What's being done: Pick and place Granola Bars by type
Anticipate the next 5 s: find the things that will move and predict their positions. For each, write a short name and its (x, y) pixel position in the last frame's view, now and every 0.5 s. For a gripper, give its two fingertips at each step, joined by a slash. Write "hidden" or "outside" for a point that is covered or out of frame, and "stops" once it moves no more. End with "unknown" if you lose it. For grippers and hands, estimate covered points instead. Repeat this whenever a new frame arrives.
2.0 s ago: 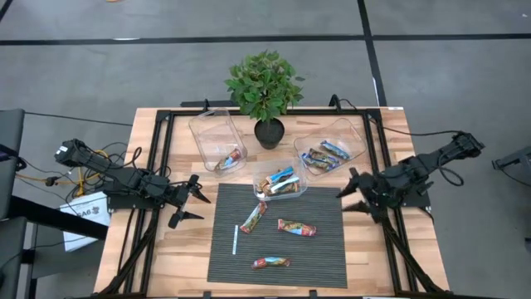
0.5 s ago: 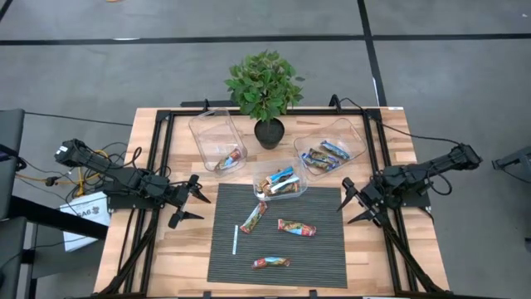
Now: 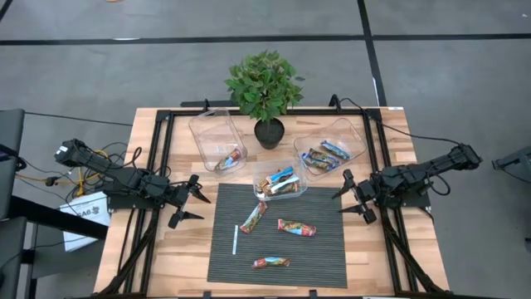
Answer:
robot's left gripper: (211, 204)/(204, 218) (211, 204)/(204, 218) (211, 203)/(207, 213) (212, 202)/(207, 212) (218, 184)/(216, 200) (231, 191)/(233, 206) (236, 212)/(241, 224) (251, 211)/(259, 222) (249, 211)/(259, 220) (250, 210)/(259, 220) (251, 215)/(256, 221)

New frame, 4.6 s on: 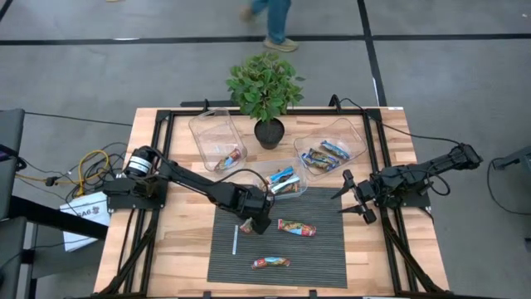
red-wrapped granola bar: (253, 217) (253, 217) (253, 217) (254, 213) (256, 202) (258, 190) (250, 176) (241, 160) (230, 145) (219, 131) (223, 134)
robot's left gripper: (249, 210)/(259, 220) (251, 216)/(255, 221) (251, 219)/(254, 224) (254, 222)/(255, 223) (257, 219)/(258, 219) (260, 203)/(260, 203) (249, 181)/(249, 181) (241, 170)/(241, 171) (228, 149)/(228, 150) (217, 135)/(217, 136) (219, 137)/(219, 137)

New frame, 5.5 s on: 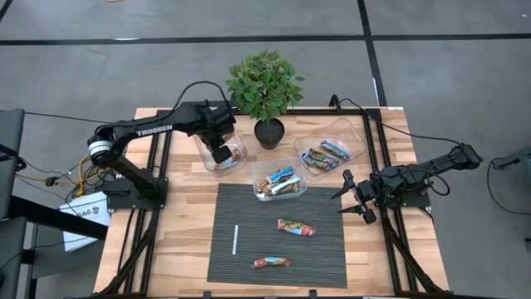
red-wrapped granola bar: (223, 142) (222, 149) (222, 153) stops
robot's left gripper: (219, 144)/(219, 145) (218, 152)/(218, 153) (220, 157)/(220, 158) (219, 156)/(221, 159) (223, 151)/(225, 156) (234, 154)/(235, 159) (244, 191)/(243, 197) (239, 224)/(236, 230) (235, 226)/(233, 232) (257, 226)/(256, 232) (279, 225)/(277, 232)

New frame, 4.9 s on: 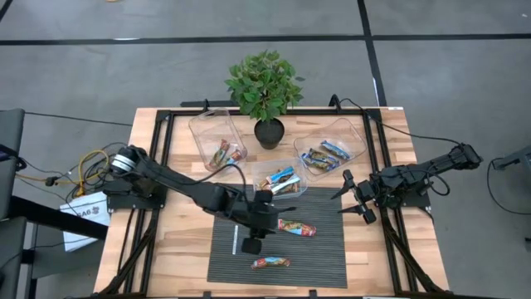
red-wrapped granola bar: (296, 228) (296, 228) (296, 228) (296, 228) (296, 228) (298, 229) (299, 230) (299, 230) (301, 226) (302, 220) (298, 216)
robot's left gripper: (276, 226)/(274, 232) (289, 221)/(288, 227) (292, 215)/(290, 224) (293, 216)/(291, 233) (290, 216)/(287, 232) (289, 219)/(286, 235) (290, 221)/(288, 233) (288, 224)/(288, 229) (292, 222)/(291, 226) (288, 219)/(288, 225) (288, 210)/(288, 216)

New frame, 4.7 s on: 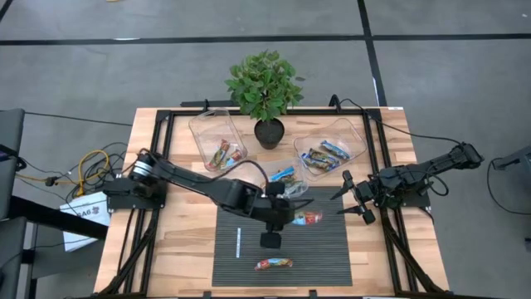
red-wrapped granola bar: (302, 218) (296, 214) (290, 209) (260, 198) (220, 186) (212, 180) (212, 155) (206, 134) (216, 131) (221, 138) (221, 143)
robot's left gripper: (289, 216)/(288, 221) (287, 211)/(287, 216) (279, 208)/(278, 214) (248, 194)/(248, 200) (211, 186)/(212, 191) (205, 186)/(205, 190) (206, 163)/(207, 167) (198, 138)/(201, 141) (210, 138)/(214, 140) (214, 141)/(217, 144) (212, 148)/(215, 151)

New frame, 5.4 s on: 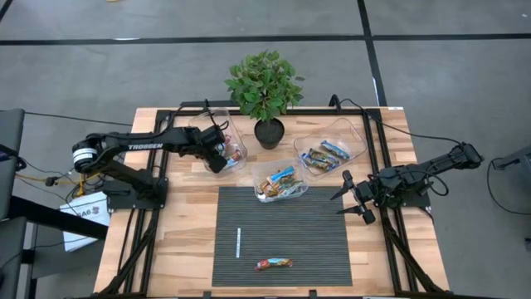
robot's left gripper: (213, 151)/(215, 154) (212, 152)/(217, 157) (218, 145)/(223, 151) (220, 157)/(222, 165) (210, 205)/(207, 214) (198, 233)/(194, 241) (216, 239)/(213, 248) (246, 254)/(243, 264) (262, 256)/(261, 266) (266, 257)/(265, 267) (269, 259)/(268, 275)

